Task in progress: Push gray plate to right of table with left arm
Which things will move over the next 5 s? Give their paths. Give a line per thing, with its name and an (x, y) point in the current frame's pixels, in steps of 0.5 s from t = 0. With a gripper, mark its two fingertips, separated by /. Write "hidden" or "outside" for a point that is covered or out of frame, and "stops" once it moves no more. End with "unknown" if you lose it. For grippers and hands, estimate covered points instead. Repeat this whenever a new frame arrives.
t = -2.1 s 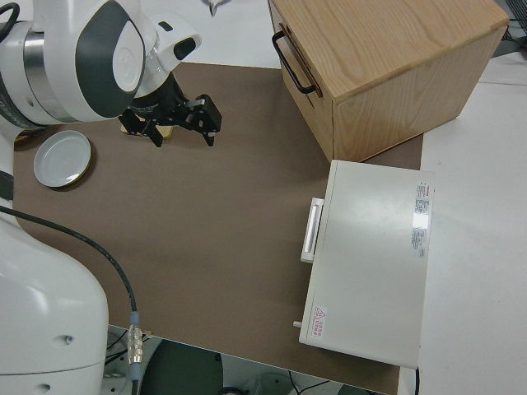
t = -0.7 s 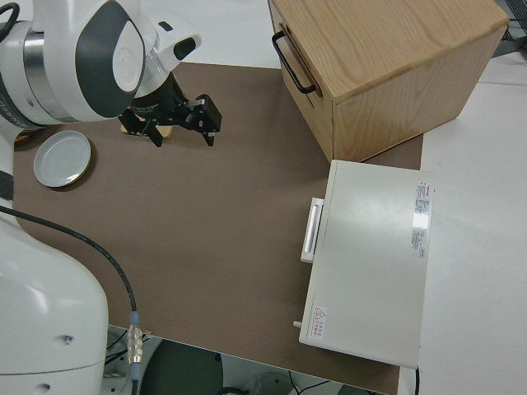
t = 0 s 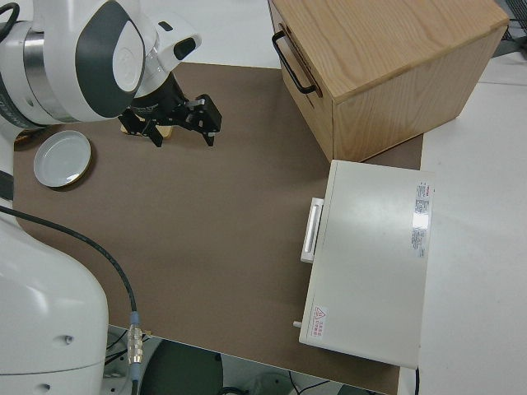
gray plate: (63, 158) (63, 158) (63, 158) (63, 158) (63, 158) (63, 158) (63, 158) (63, 158) (64, 158) (66, 158) (78, 162)
left gripper: outside outside outside outside outside outside (42, 168)/(16, 185) (53, 171)/(28, 188) (57, 174)/(37, 188) (54, 177)/(43, 185) (63, 182)/(57, 187)

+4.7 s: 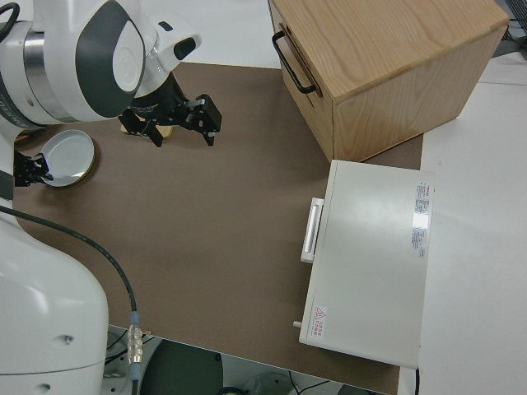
gray plate: (67, 158) (88, 165) (109, 172) (132, 180) (156, 187) (172, 193) stops
left gripper: (53, 179)/(46, 184) (72, 186)/(66, 190) (91, 193)/(86, 196) (115, 201)/(111, 204) (139, 209)/(135, 213) (156, 215)/(151, 220) (159, 215)/(151, 225) (161, 211)/(147, 225) (155, 194)/(132, 213) (142, 176)/(111, 193) (130, 165)/(96, 178)

